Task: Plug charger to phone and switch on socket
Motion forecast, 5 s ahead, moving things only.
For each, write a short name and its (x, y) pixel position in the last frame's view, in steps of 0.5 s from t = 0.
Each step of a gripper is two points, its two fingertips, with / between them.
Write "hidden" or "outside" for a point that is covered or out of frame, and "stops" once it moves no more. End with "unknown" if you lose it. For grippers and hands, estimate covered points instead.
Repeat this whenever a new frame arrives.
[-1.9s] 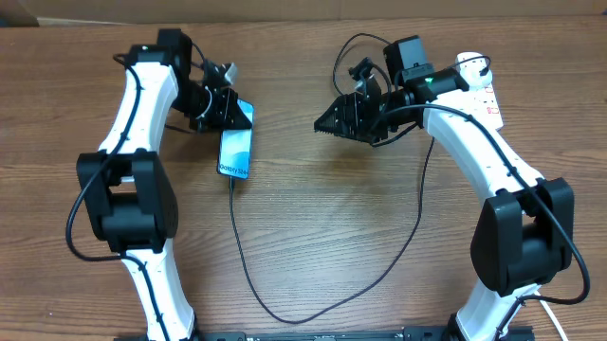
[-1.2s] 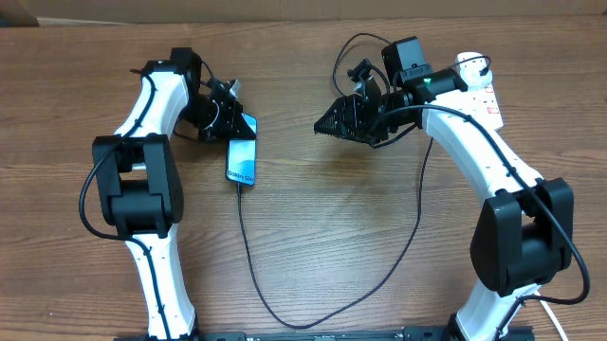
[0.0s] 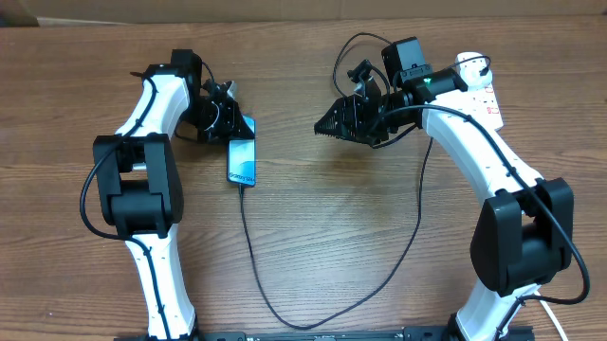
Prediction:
blue-screen smartphone: (242, 151) (259, 154) stops
black charger cable plug: (241, 190) (257, 193) stops
robot's left gripper: (246, 139)/(251, 137) (244, 142)/(249, 139) (241, 143)/(247, 141) (201, 99)/(214, 96) (152, 87)/(192, 83) (119, 107)/(181, 100) stops
robot's right gripper: (319, 130)/(337, 134) (319, 130)/(337, 134) (319, 130)/(337, 135) (330, 130)/(352, 136) (384, 104)/(415, 109) (504, 94)/(551, 124) (530, 71)/(568, 106) (503, 86)/(536, 115) (507, 83)/(537, 113) (496, 93)/(528, 119) (489, 90)/(522, 114)

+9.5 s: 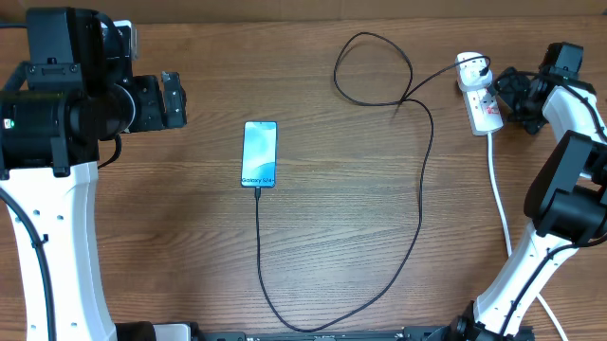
robot's right gripper: (493, 88)/(521, 116) (493, 90)/(521, 118) (493, 88)/(522, 116) (492, 89)/(520, 116) (491, 90)/(520, 117) (491, 92)/(519, 119) (489, 90)/(518, 117) (489, 91)/(518, 119) (486, 93)/(516, 120) (467, 98)/(500, 122) (493, 87)/(528, 116)

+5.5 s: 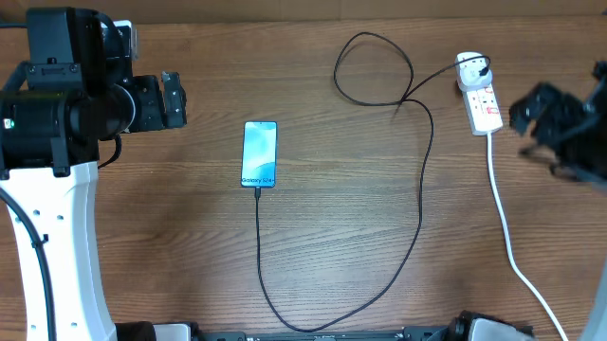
robot's left gripper: (118, 107)/(180, 100) (118, 107)/(180, 100) (118, 107)/(180, 100) (117, 107)/(180, 100) (117, 107)/(180, 100) (117, 107)/(180, 100) (117, 107)/(180, 100) (112, 74)/(177, 72) (145, 153)/(204, 158) (159, 190)/(213, 194) (164, 197)/(215, 200)
robot's right gripper: (515, 115)/(566, 147) (521, 170)/(580, 201) (515, 172)/(589, 175) (455, 167)/(514, 161) (429, 190)/(480, 183) (424, 194)/(473, 188) stops

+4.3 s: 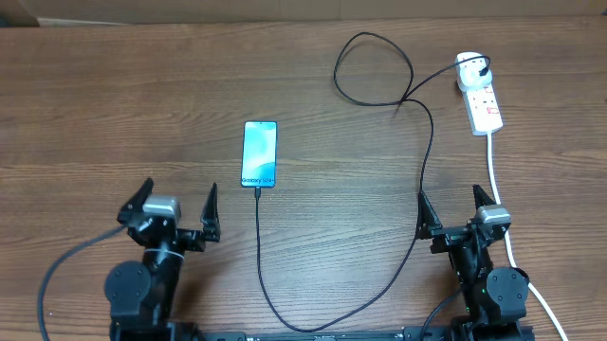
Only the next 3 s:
robot's left gripper: (155, 180)/(210, 185) (162, 196)/(214, 199) stops

